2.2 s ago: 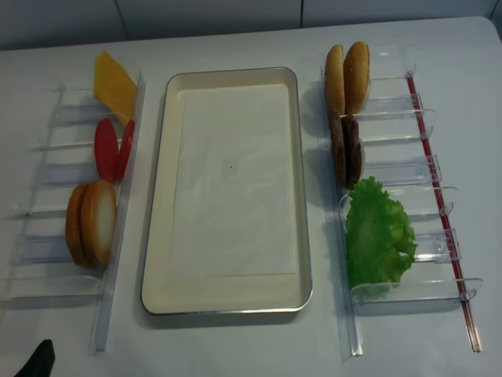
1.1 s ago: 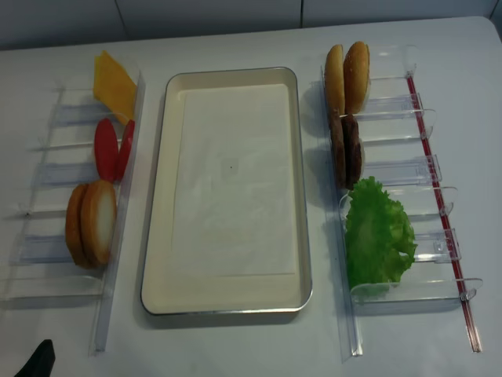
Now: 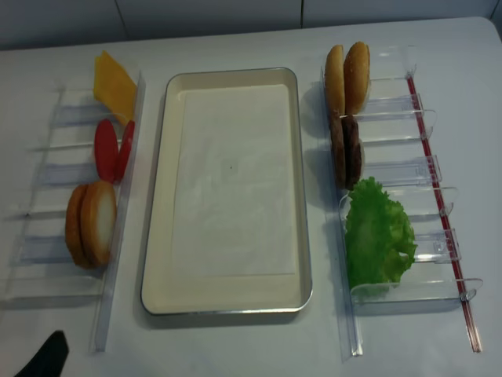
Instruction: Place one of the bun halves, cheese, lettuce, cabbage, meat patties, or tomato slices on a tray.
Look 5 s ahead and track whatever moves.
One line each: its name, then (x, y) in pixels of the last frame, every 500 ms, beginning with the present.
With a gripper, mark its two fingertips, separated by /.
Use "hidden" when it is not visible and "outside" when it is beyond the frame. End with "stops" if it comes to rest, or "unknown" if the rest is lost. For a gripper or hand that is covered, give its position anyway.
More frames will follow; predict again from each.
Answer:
bun half with pale cut face: (99, 222) (99, 222) (99, 222) (99, 222) (99, 222) (99, 222) (99, 222) (99, 223) (100, 224) (100, 209) (119, 181)
black robot gripper: (60, 332)/(0, 315) (93, 256)/(16, 244) (111, 203)/(54, 199) (119, 193)/(75, 192) (120, 189)/(79, 190) (125, 194)/(81, 196) (127, 201)/(80, 204) (110, 206)/(84, 206) (105, 207)/(85, 207) (102, 193)/(83, 192) (116, 166)/(98, 167)

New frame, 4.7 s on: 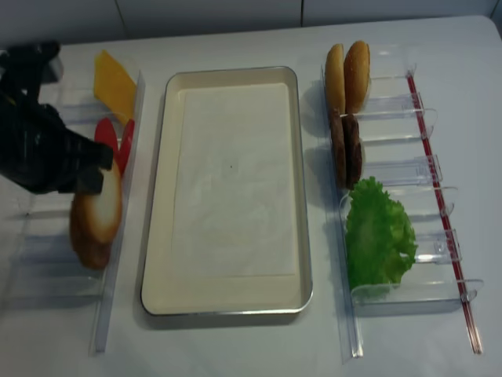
bun half with pale cut face: (100, 200) (129, 170) (177, 165) (216, 192) (237, 208) (241, 213) (235, 219) (231, 228) stops
black robot gripper: (100, 184)/(82, 184) (126, 155)/(108, 158) (172, 153)/(155, 158) (212, 180)/(196, 184) (232, 195)/(217, 199) (235, 201)/(219, 205) (225, 211)/(209, 215) (235, 210)/(197, 220) (226, 196)/(186, 205) (173, 166)/(139, 179) (121, 135)/(92, 153)

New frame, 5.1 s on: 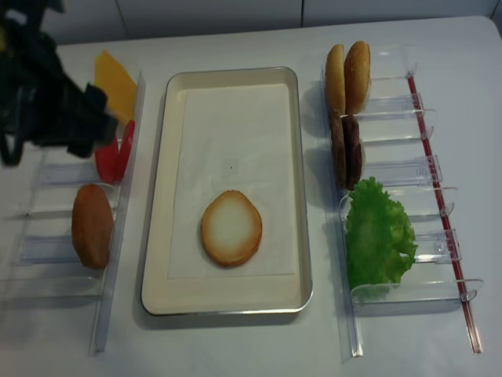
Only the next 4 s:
black robot gripper: (112, 130)/(85, 149) (74, 206)/(19, 193) (49, 294)/(0, 282) (50, 336)/(0, 322) (52, 354)/(0, 339) (52, 359)/(0, 343) (52, 360)/(0, 344) (40, 347)/(0, 332) (35, 343)/(0, 328)

